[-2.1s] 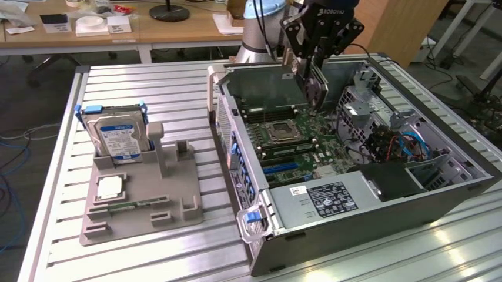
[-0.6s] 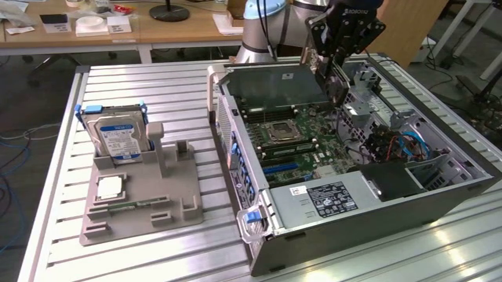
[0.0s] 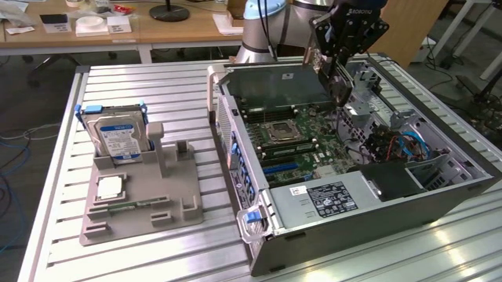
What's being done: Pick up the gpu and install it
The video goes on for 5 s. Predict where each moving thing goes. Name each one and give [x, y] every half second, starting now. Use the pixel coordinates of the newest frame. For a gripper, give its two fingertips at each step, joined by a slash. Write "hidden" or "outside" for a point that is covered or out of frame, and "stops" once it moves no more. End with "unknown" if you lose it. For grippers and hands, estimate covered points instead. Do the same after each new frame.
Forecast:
graphics card: [333, 78] [334, 78] [338, 78] [342, 78] [344, 77] [345, 77] [345, 77] [346, 76] [346, 76] [346, 76] [349, 70]
gripper: [335, 72]/[327, 72] [336, 72]/[328, 72] [340, 71]/[332, 72] [345, 71]/[337, 71] [347, 71]/[339, 71] [348, 70]/[340, 71] [349, 70]/[341, 71] [349, 70]/[341, 71] [349, 70]/[341, 71] [349, 70]/[341, 71] [351, 63]/[343, 63]

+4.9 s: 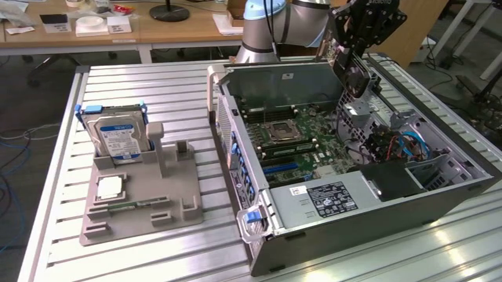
graphics card: [349, 70] [349, 70] [349, 70] [349, 70] [350, 70] [354, 70] [359, 70] [363, 70] [367, 69] stops
gripper: [349, 68]/[341, 68] [351, 63]/[343, 63] [351, 63]/[343, 63] [351, 63]/[343, 63] [352, 63]/[344, 63] [356, 63]/[348, 63] [360, 63]/[353, 63] [367, 62]/[359, 63] [371, 62]/[363, 63] stops

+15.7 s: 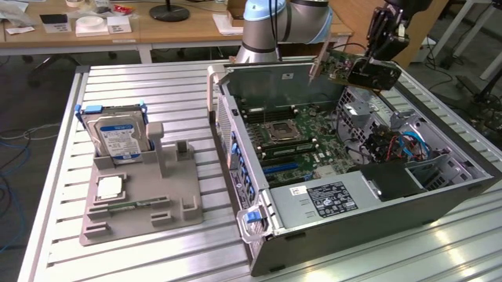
graphics card: [358, 69] [356, 70] [356, 71] [355, 72] [355, 73] [354, 73] [354, 74] [354, 74] [354, 75] stops

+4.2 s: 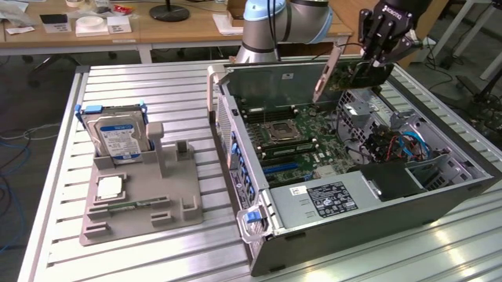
graphics card: [354, 75] [353, 77] [352, 80] [350, 81] [349, 84] [346, 88] [344, 91] [343, 93] stops
gripper: [362, 69]/[367, 74] [361, 71]/[366, 76] [360, 72]/[365, 77] [359, 74]/[364, 79] [356, 78]/[361, 83] [354, 82]/[358, 87] [352, 85]/[356, 90] [351, 87]/[355, 92] stops

